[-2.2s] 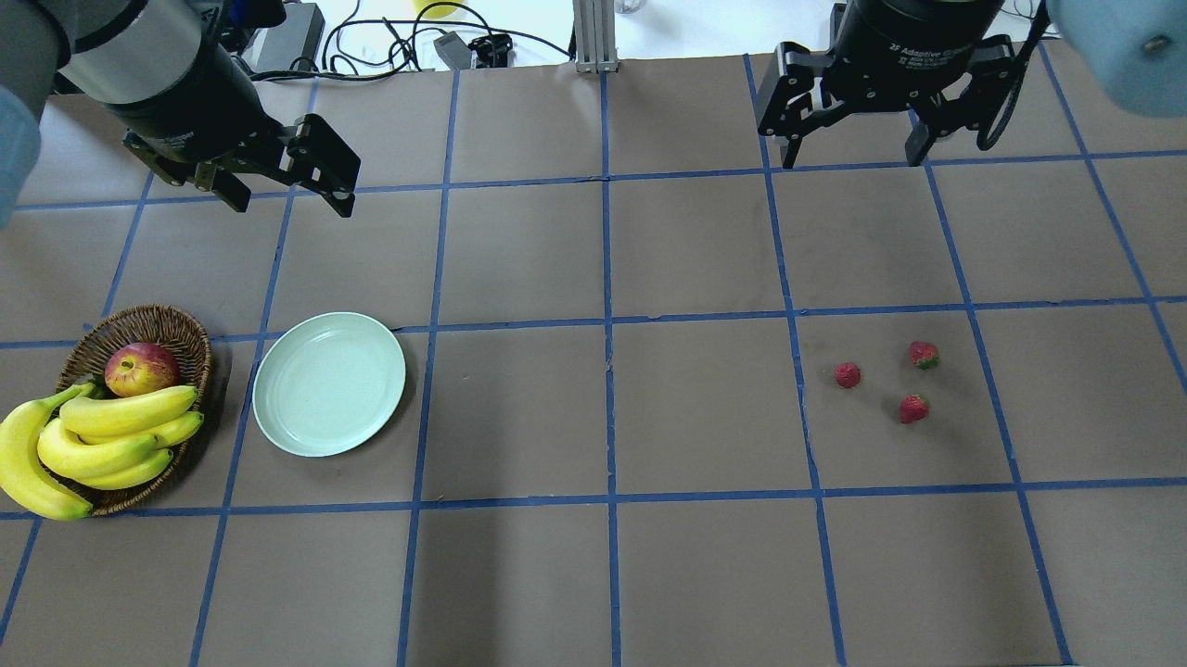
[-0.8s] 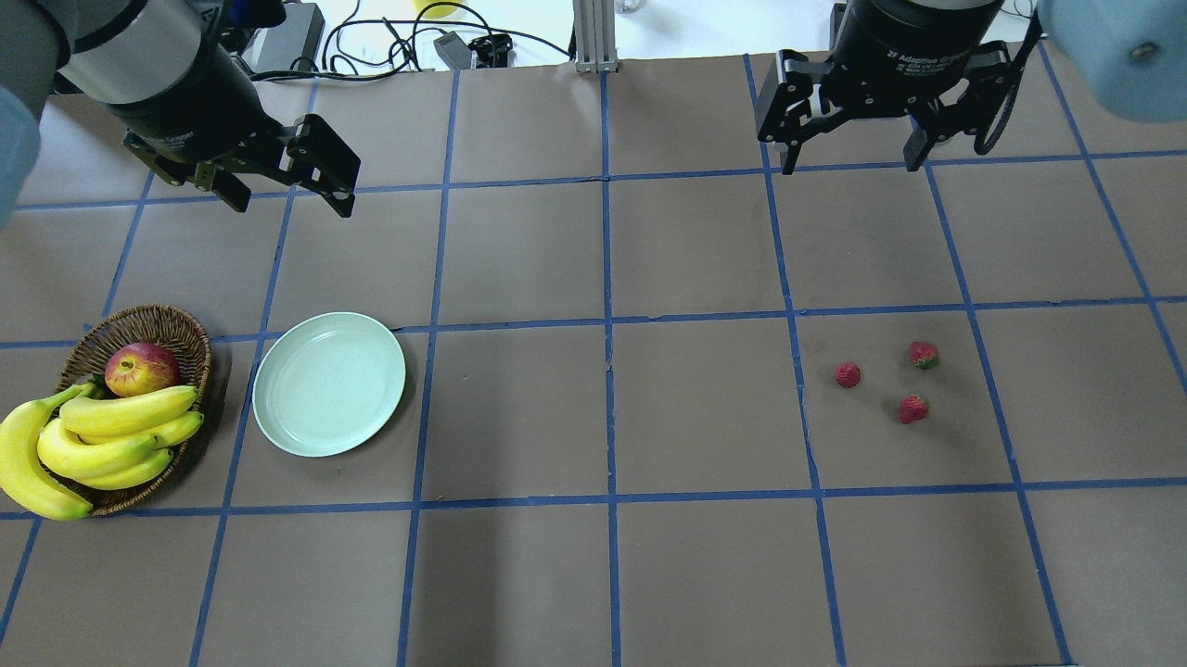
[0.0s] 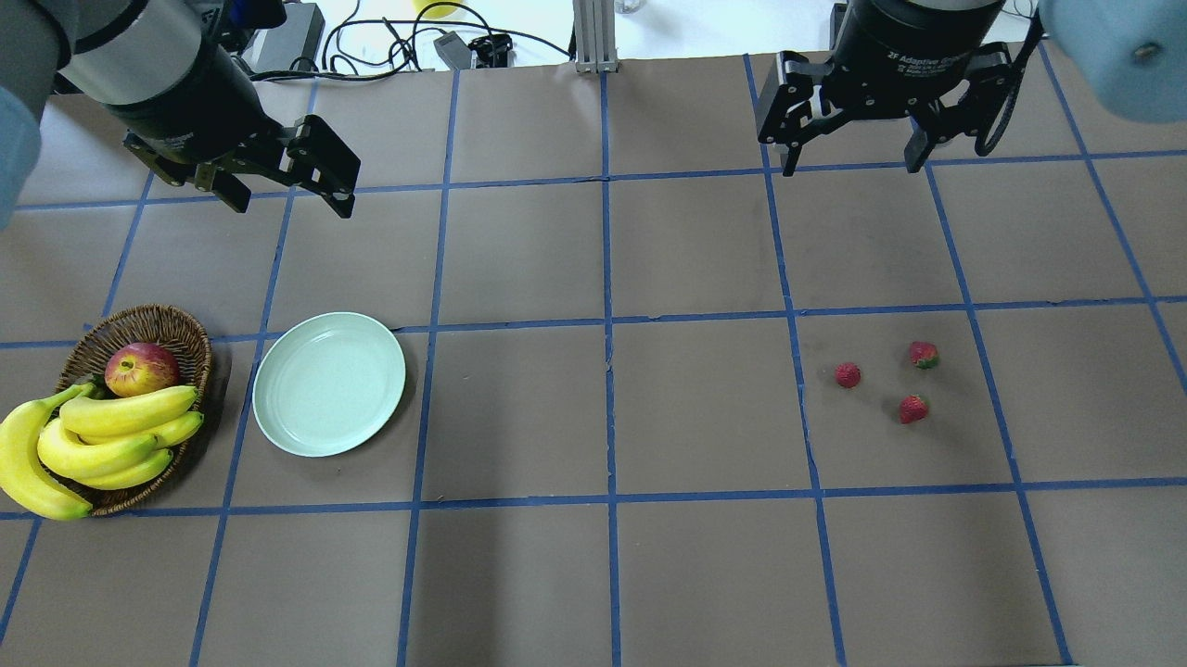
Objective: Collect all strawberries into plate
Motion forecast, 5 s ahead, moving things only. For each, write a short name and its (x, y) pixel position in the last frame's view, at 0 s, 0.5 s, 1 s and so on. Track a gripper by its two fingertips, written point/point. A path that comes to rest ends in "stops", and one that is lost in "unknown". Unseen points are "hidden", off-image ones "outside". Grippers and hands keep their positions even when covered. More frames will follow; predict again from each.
small red strawberry: (848, 374) (848, 374) (848, 374) (848, 374) (848, 374) (848, 374) (848, 369) (761, 360) (643, 352) (611, 349) (598, 348)
robot's right gripper: (789, 167)/(903, 165) (798, 177)/(911, 173) (844, 248)/(944, 240) (839, 313)/(918, 309) (806, 359)/(875, 356) (814, 373)/(872, 369) (834, 379)/(857, 378) (763, 340)/(786, 340) (631, 354)/(653, 358) (578, 347)/(599, 351) (575, 346)/(598, 351)

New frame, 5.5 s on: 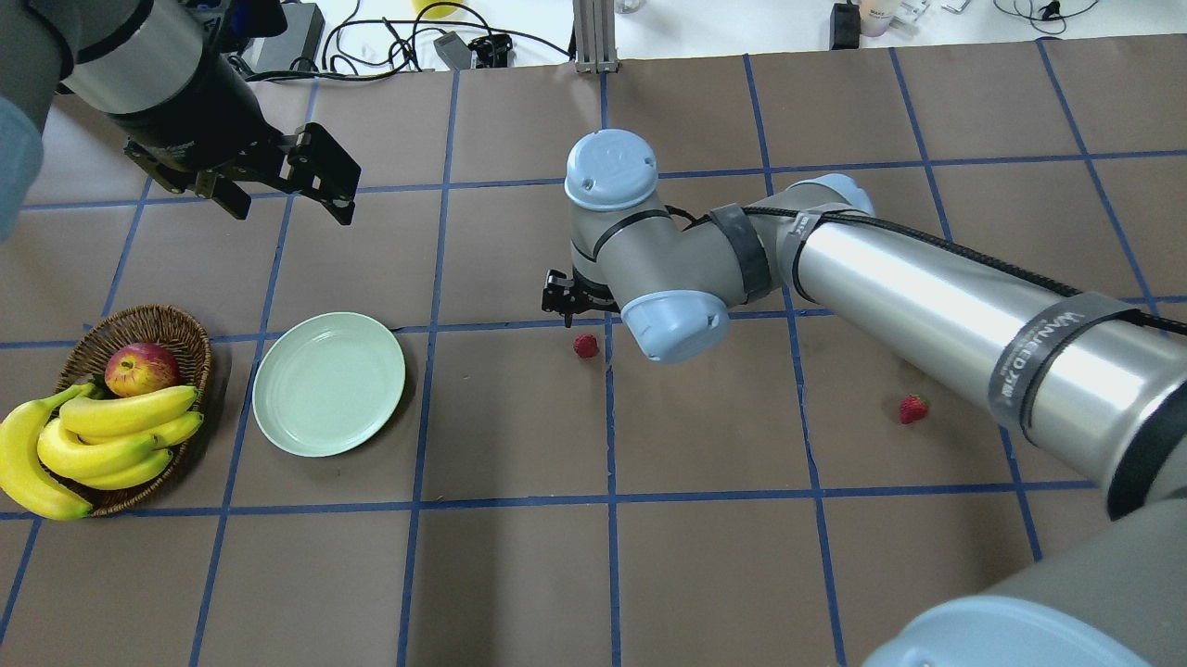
small red strawberry: (586, 346) (586, 346) (586, 346) (586, 346) (586, 346) (586, 343) (544, 321) (464, 305) (380, 316) (352, 345) (369, 381)
red strawberry: (913, 408) (913, 408) (913, 408) (913, 408) (913, 408) (903, 398) (837, 392) (717, 387) (585, 374) (523, 371) (521, 374)
robot's left gripper: (251, 211)/(346, 214) (307, 197)/(396, 189) (461, 247)/(536, 239) (522, 298)/(587, 300) (553, 337)/(611, 336) (569, 347)/(604, 346) (556, 332)/(578, 333) (435, 289)/(457, 288) (345, 316)/(366, 317) (341, 340)/(362, 341) (329, 340)/(372, 342)
robot's right gripper: (577, 320)/(641, 330) (694, 314)/(768, 319) (825, 347)/(897, 343) (874, 390)/(937, 389) (890, 415)/(927, 416) (897, 403)/(921, 403) (838, 395)/(862, 396) (688, 392)/(712, 398) (550, 375)/(572, 383) (510, 376)/(532, 385) (517, 360)/(571, 376)

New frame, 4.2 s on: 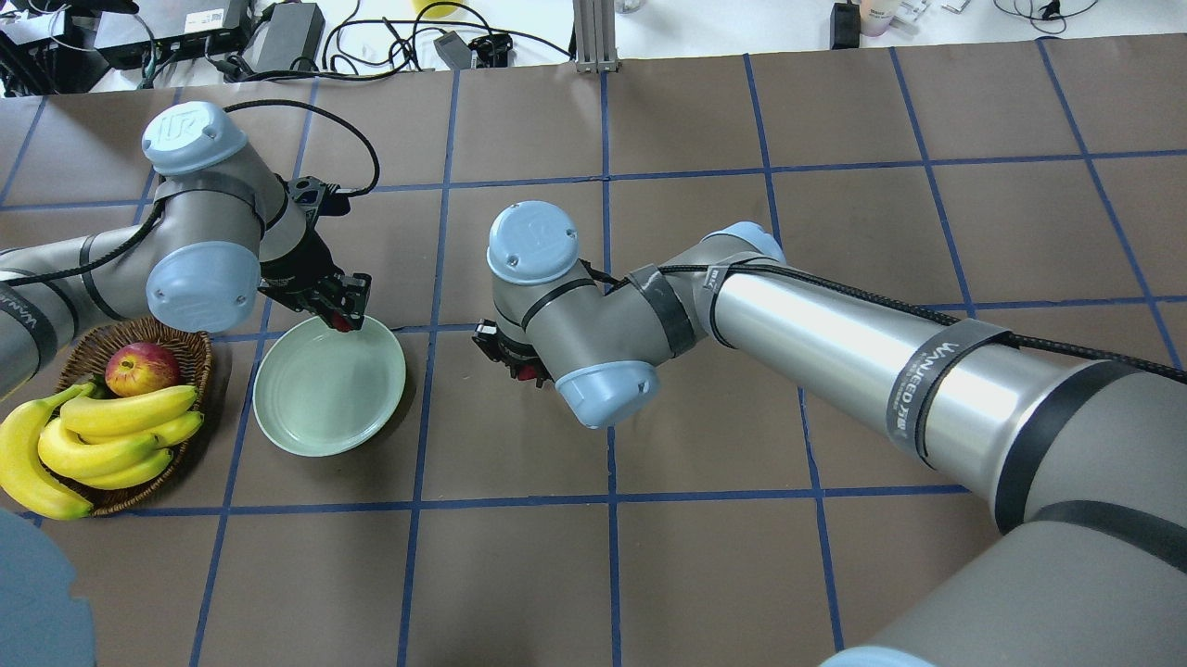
small red strawberry: (341, 321) (360, 365) (375, 381) stops
red strawberry: (525, 369) (522, 373) (521, 374) (521, 374) (521, 374) (521, 379) (517, 377) (516, 375) (480, 363) (425, 346) (370, 329)
red strawberry with green leaves: hidden hidden (922, 354) (922, 354) (922, 354) (922, 354) (925, 354) (869, 345) (778, 353) (680, 371) (582, 389)
robot's left gripper: (339, 324)/(360, 325) (340, 347)/(365, 348) (332, 321)/(379, 322) (431, 313)/(481, 312) (513, 347)/(557, 356) (515, 371)/(555, 383) (504, 367)/(542, 381) (498, 367)/(536, 382) (502, 369)/(527, 379) (452, 342)/(471, 348) (367, 325)/(387, 331)
robot's right gripper: (518, 372)/(539, 380) (508, 375)/(536, 385) (561, 337)/(626, 353) (710, 328)/(780, 332) (859, 338)/(923, 332) (893, 350)/(949, 341) (906, 363)/(934, 358) (873, 347)/(898, 345) (736, 364)/(760, 367) (658, 384)/(682, 391) (569, 392)/(592, 401)

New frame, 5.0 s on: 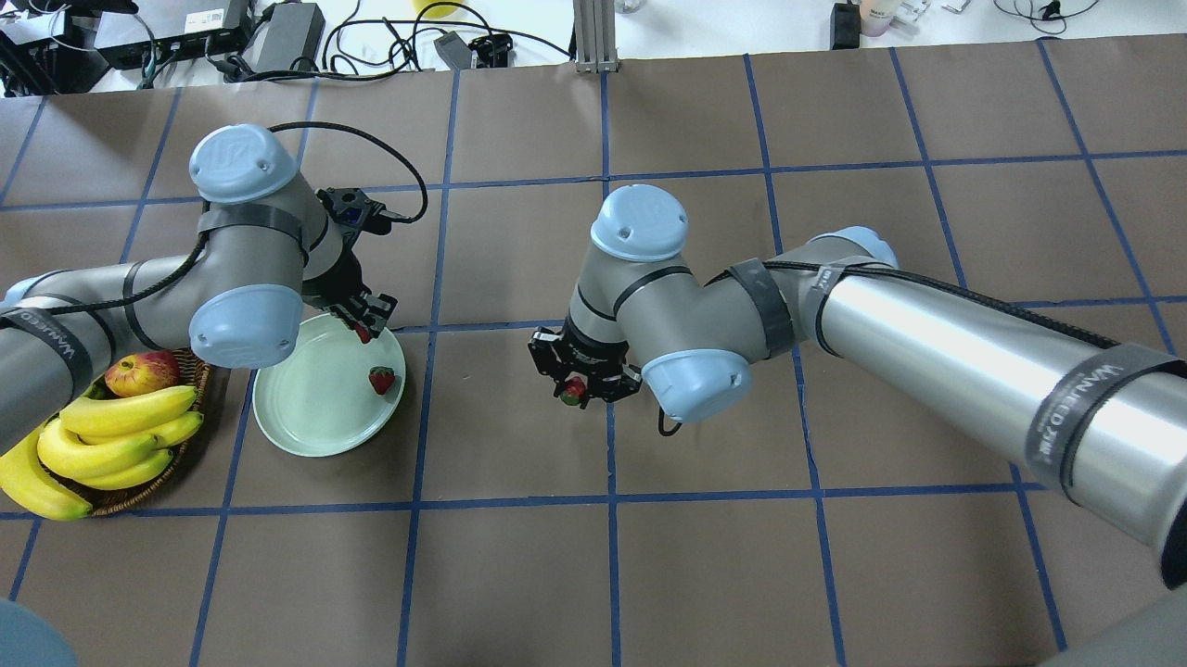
red strawberry: (365, 328) (351, 332) (337, 336) hidden hidden hidden hidden hidden (334, 345) stops
red strawberry with green leaves: (573, 391) (559, 392) (544, 392) (538, 393) (538, 393) (538, 393) (538, 393) (526, 384) (450, 337) (360, 334) (303, 372)
robot's left gripper: (360, 325)/(380, 331) (314, 336)/(333, 342) (299, 320)/(345, 333) (348, 313)/(397, 322) (462, 339)/(515, 340) (519, 377)/(570, 377) (518, 386)/(564, 386) (531, 389)/(553, 389) (476, 331)/(499, 331) (338, 319)/(360, 320) (302, 371)/(324, 372)
robot's right gripper: (562, 391)/(584, 401) (520, 390)/(543, 400) (529, 362)/(589, 383) (650, 310)/(723, 318) (752, 269)/(836, 269) (777, 191)/(877, 190) (786, 181)/(890, 179) (788, 171)/(893, 163) (792, 175)/(896, 165) (814, 175)/(920, 157) (799, 183)/(905, 172)

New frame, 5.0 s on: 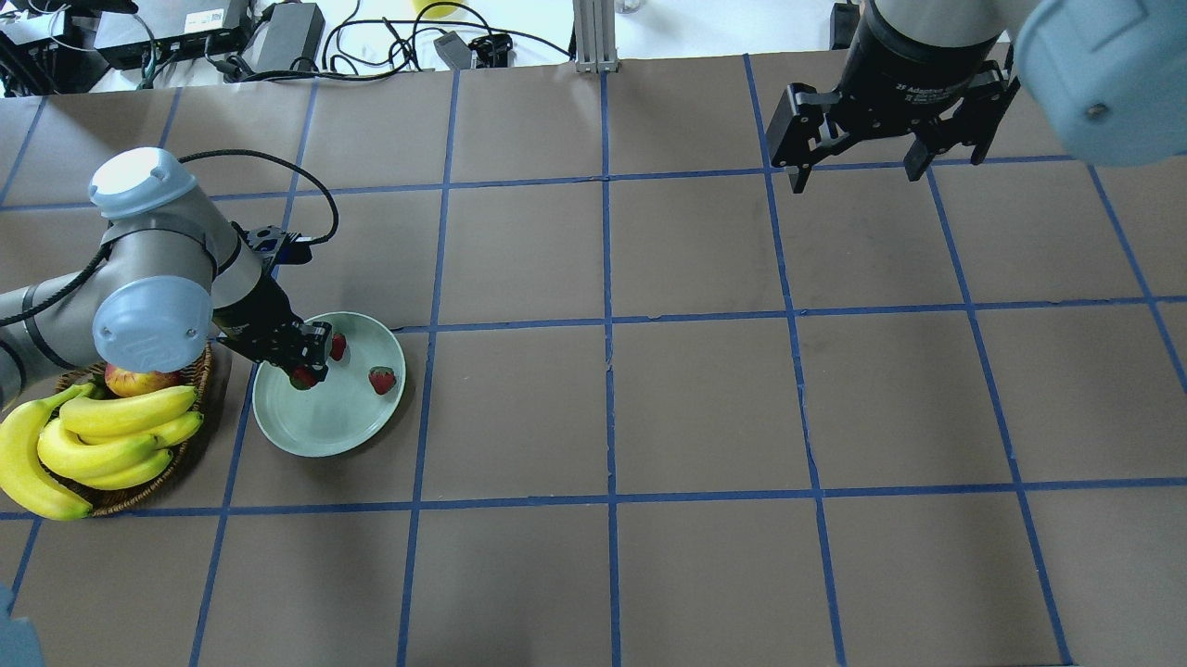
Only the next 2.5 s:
red strawberry with green leaves: (302, 376) (304, 399) (295, 419) stops
robot's left gripper: (302, 373)/(324, 374) (266, 319)/(313, 321) (266, 251)/(347, 251) (269, 211)/(367, 208) stops

